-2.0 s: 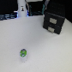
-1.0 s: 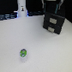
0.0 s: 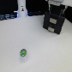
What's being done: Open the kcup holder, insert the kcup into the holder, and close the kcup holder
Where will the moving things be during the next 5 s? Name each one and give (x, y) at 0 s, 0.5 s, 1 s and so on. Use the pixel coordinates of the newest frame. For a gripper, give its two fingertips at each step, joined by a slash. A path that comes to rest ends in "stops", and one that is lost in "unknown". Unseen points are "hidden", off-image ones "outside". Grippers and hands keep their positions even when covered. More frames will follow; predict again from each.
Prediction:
black k-cup holder drawer with silver handle: (55, 18) (55, 18) (55, 18) (55, 18) (55, 18) (54, 18) (54, 20) (53, 22) (53, 25) (52, 26) (52, 26)
robot gripper: (50, 14)/(60, 16) (51, 17)/(60, 21) (50, 19)/(59, 23) (50, 21)/(58, 25) (50, 21)/(57, 24) (49, 22)/(56, 24) (48, 25)/(56, 27) (47, 28)/(55, 31) (46, 31)/(55, 35) (45, 33)/(54, 38) (43, 34)/(54, 40)

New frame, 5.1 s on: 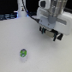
white k-cup with green lid: (23, 55) (23, 55) (23, 55) hidden (23, 55) hidden hidden hidden hidden (30, 44) (38, 33)
robot gripper: (43, 34)/(54, 41) (36, 36)/(47, 45) (27, 38)/(35, 51) (21, 42)/(25, 56) (21, 47)/(21, 61) (21, 48)/(22, 61) (22, 49)/(23, 60) (23, 50)/(24, 59) (24, 46)/(26, 55) (28, 38)/(31, 47) (35, 27)/(40, 35)

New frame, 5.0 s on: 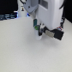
white k-cup with green lid: (38, 33) (45, 24) (51, 17) (55, 15) (56, 14) (55, 16) (54, 18) (54, 18) (54, 18) (54, 18) (54, 19)
robot gripper: (35, 27)/(40, 35) (41, 20)/(48, 25) (48, 14)/(55, 17) (52, 12)/(58, 15) (53, 12)/(60, 15) (52, 14)/(58, 17) (51, 16)/(58, 18) (51, 15)/(58, 18) (51, 15)/(58, 18) (51, 16)/(58, 18) (51, 16)/(57, 19)

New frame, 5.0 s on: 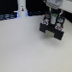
white k-cup with green lid: (54, 19) (53, 20) (53, 22) (53, 23) (53, 23) (53, 23) hidden hidden hidden hidden hidden
black k-cup holder drawer with silver handle: (52, 26) (52, 26) (52, 26) (52, 26) (52, 26) (52, 26) (52, 26) (52, 26) (53, 26) (53, 25) (54, 22)
robot gripper: (51, 16)/(57, 19) (50, 18)/(58, 20) (50, 19)/(59, 22) (49, 20)/(59, 23) (48, 20)/(59, 23) (46, 22)/(59, 25) (45, 29)/(58, 33) (44, 36)/(58, 40) (44, 38)/(56, 39) (46, 36)/(57, 36) (49, 32)/(59, 32)

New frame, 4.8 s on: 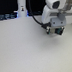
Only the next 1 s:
black k-cup holder drawer with silver handle: (54, 23) (54, 20) (55, 18)
robot gripper: (49, 34)/(59, 34) (50, 29)/(59, 28) (51, 25)/(59, 24)

